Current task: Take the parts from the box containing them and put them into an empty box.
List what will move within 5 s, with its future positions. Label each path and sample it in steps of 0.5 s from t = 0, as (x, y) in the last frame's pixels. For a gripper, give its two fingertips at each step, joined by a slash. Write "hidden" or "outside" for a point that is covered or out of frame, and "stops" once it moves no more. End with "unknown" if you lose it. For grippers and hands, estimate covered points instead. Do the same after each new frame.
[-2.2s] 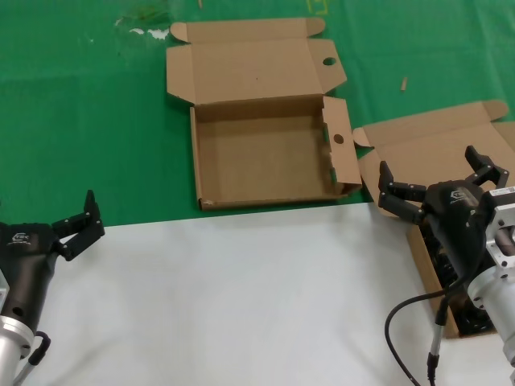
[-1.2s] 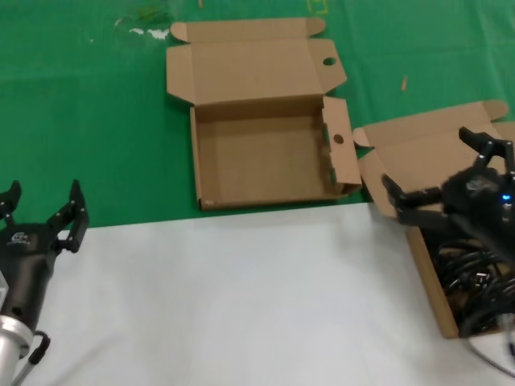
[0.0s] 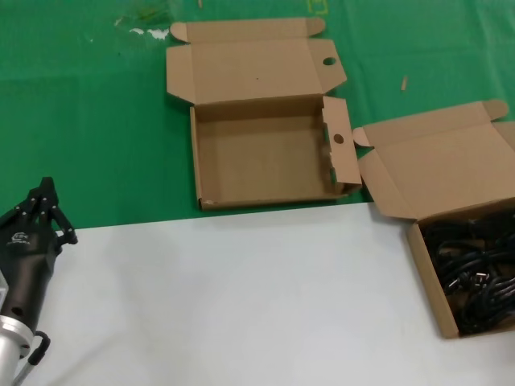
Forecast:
bundled black power cord: (504, 291) (504, 291) (503, 283) (508, 278) (487, 216) (361, 136) (277, 123) (273, 138) (274, 148) stops
robot's right gripper: (513, 314)/(496, 235) (504, 310)/(489, 253) (488, 295)/(482, 273) (500, 287)/(497, 277) (471, 221)/(470, 211) (335, 129)/(334, 119) (245, 118)/(245, 110) (242, 136)/(242, 128) (247, 139)/(248, 125) (229, 132)/(236, 100) (229, 148)/(246, 91)

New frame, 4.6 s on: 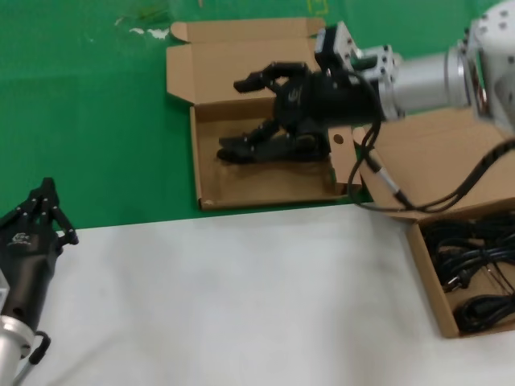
robot's left gripper: (43, 179)/(49, 179) (42, 179)/(50, 179) (34, 180)/(57, 180) (17, 184)/(72, 183) outside/(84, 189) outside/(87, 191) stops
robot's right gripper: (227, 138)/(237, 97) (229, 151)/(250, 89) (233, 156)/(270, 93) (251, 156)/(301, 102) (284, 157)/(346, 116) (332, 162)/(405, 135) (378, 170)/(459, 155) stops

